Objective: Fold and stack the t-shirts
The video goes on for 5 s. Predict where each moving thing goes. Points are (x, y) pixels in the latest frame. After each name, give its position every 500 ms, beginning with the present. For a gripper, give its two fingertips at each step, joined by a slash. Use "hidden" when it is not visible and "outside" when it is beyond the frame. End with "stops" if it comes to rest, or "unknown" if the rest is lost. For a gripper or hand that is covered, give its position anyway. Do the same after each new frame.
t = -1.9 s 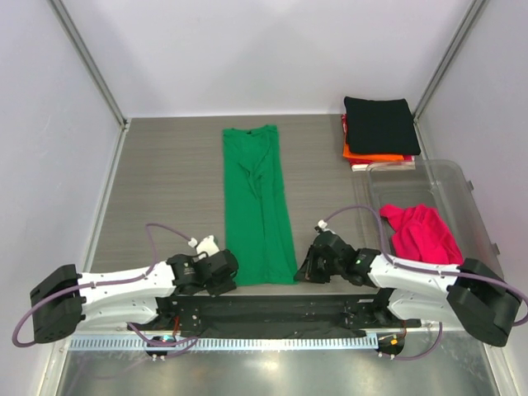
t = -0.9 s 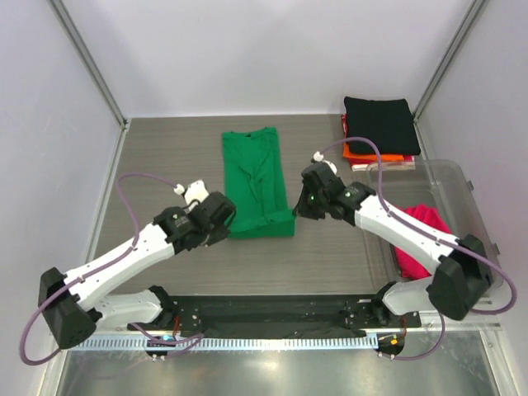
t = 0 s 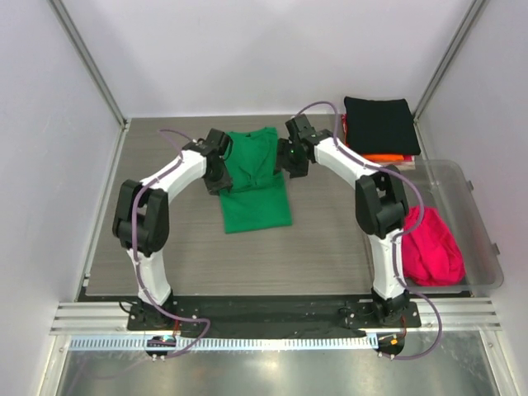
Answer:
green t-shirt: (253, 181) (253, 181) (253, 181) (253, 181) (253, 181) (253, 181) (260, 199) (264, 206) (264, 201) (264, 196) (264, 192)
robot's left gripper: (220, 193)/(227, 190) (200, 188)/(215, 181) (210, 243)/(223, 235) (218, 239)/(229, 232) (223, 234)/(228, 231) (229, 229)/(229, 228) (236, 238)/(236, 238) (231, 237)/(231, 237) (224, 206)/(224, 206) (223, 182)/(223, 182) (218, 167)/(227, 159)
robot's right gripper: (276, 173)/(291, 176) (279, 176)/(297, 179) (290, 228)/(305, 232) (282, 219)/(291, 222) (286, 220)/(289, 221) (288, 222)/(288, 222) (300, 239)/(300, 239) (310, 238)/(310, 238) (303, 200)/(303, 200) (296, 175)/(296, 175) (285, 152)/(306, 162)

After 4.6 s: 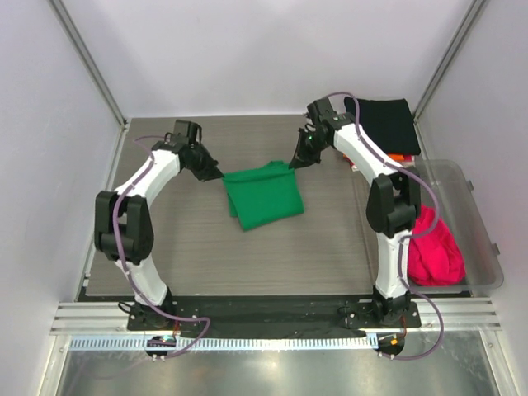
green t-shirt: (263, 195) (264, 191) (262, 190) (257, 191) (254, 192) (254, 192) (254, 192) (254, 192) (252, 193) (247, 197) (265, 194)
robot's left gripper: (222, 176)/(222, 176) (216, 170)/(226, 162) (206, 198)/(215, 190) (197, 206)/(206, 199) (187, 219)/(198, 213) (186, 230)/(197, 224) (183, 229)/(194, 224) stops
robot's right gripper: (293, 168)/(293, 168) (288, 159)/(309, 168) (292, 199)/(304, 205) (260, 223)/(281, 229) (270, 174)/(277, 178) (278, 178)/(282, 182) (271, 153)/(285, 161) (283, 167)/(299, 173) (277, 173)/(291, 178) (262, 190)/(262, 191) (286, 177)/(288, 177)

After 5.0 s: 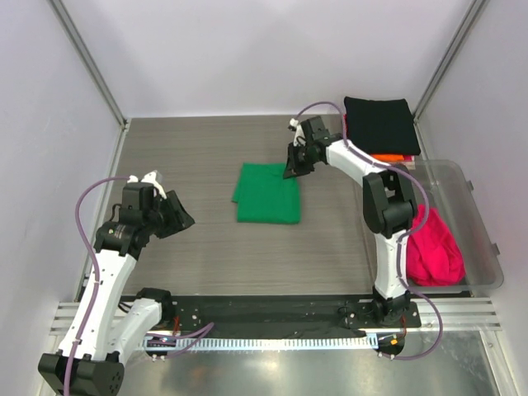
green t-shirt: (267, 194) (309, 173) (342, 148) (361, 127) (370, 120) (373, 119) (377, 120) stops
robot's right gripper: (286, 177)/(288, 177) (323, 155)/(324, 155) (350, 123)/(351, 122) (368, 107)/(370, 106) (379, 94)/(381, 93) (380, 97)/(382, 96) (390, 98)/(392, 97) (397, 96)/(424, 91) (425, 48)/(458, 61) (374, 127)/(397, 141) (356, 205)/(379, 220)

